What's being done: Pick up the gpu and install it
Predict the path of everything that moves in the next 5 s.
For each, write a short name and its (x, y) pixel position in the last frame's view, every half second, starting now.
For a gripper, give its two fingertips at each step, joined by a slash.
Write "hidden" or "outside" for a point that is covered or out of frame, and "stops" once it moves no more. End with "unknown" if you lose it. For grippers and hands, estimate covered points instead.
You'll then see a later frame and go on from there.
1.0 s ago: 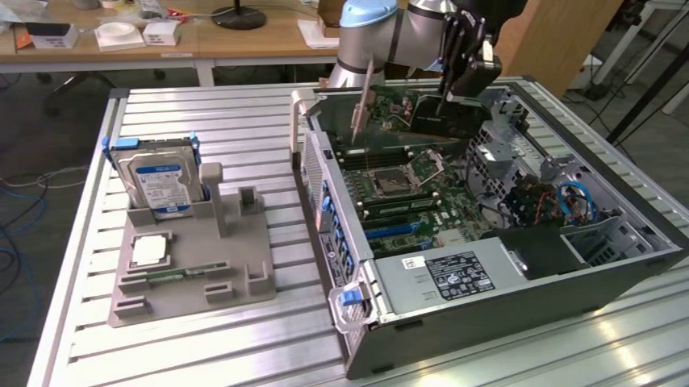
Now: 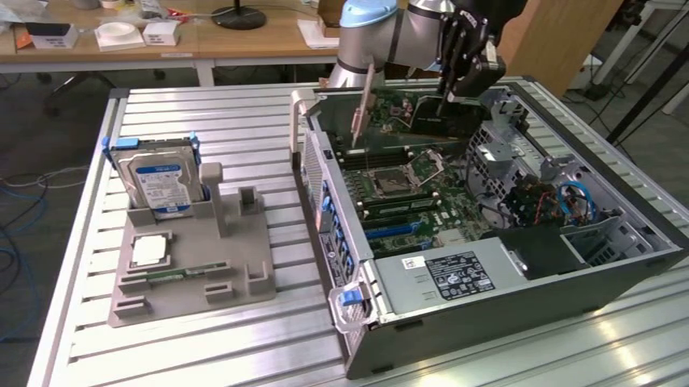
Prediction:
graphics card: (420, 113) (420, 114) (420, 114) (420, 115) (421, 118) (421, 123) (419, 131) (416, 137) (414, 141) (413, 146) (413, 151)
gripper: (440, 107)/(444, 115) (440, 107)/(444, 115) (439, 107)/(444, 115) (439, 108)/(444, 116) (441, 110)/(446, 118) (440, 116)/(444, 123) (438, 121)/(442, 129) (436, 127)/(441, 135) (435, 132)/(439, 140) (434, 138)/(438, 146) (433, 143)/(438, 150)

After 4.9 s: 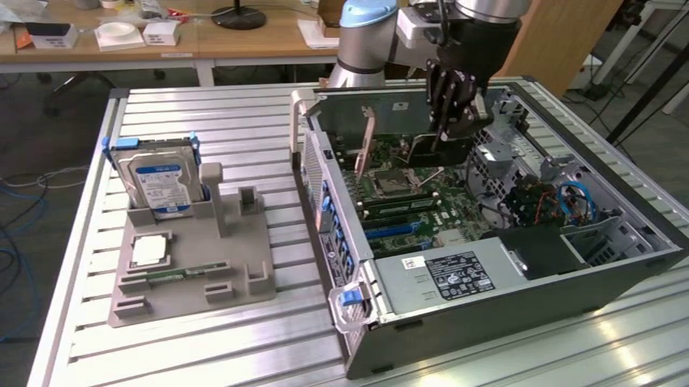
graphics card: (413, 151) (413, 155) (412, 159) (411, 164) (410, 168) (410, 169) (410, 170) (409, 173) (408, 175) stops
gripper: (433, 142)/(438, 150) (432, 146)/(437, 154) (432, 150)/(436, 158) (430, 155)/(435, 163) (429, 158)/(434, 165) (429, 158)/(434, 166) (429, 159)/(433, 167) (428, 162)/(432, 170) (427, 165)/(431, 172) stops

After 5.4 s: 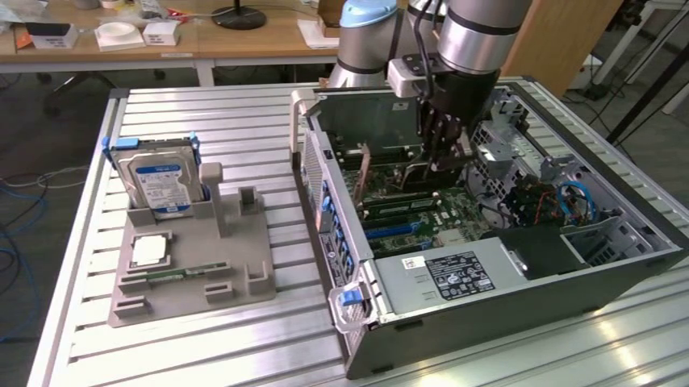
graphics card: (407, 180) (406, 182) (405, 188) (404, 196) (398, 201) (395, 204) stops
gripper: (425, 170)/(429, 177) (425, 173)/(429, 180) (427, 182)/(431, 190) (422, 188)/(426, 196) (416, 192)/(420, 200) (412, 196)/(416, 204) stops

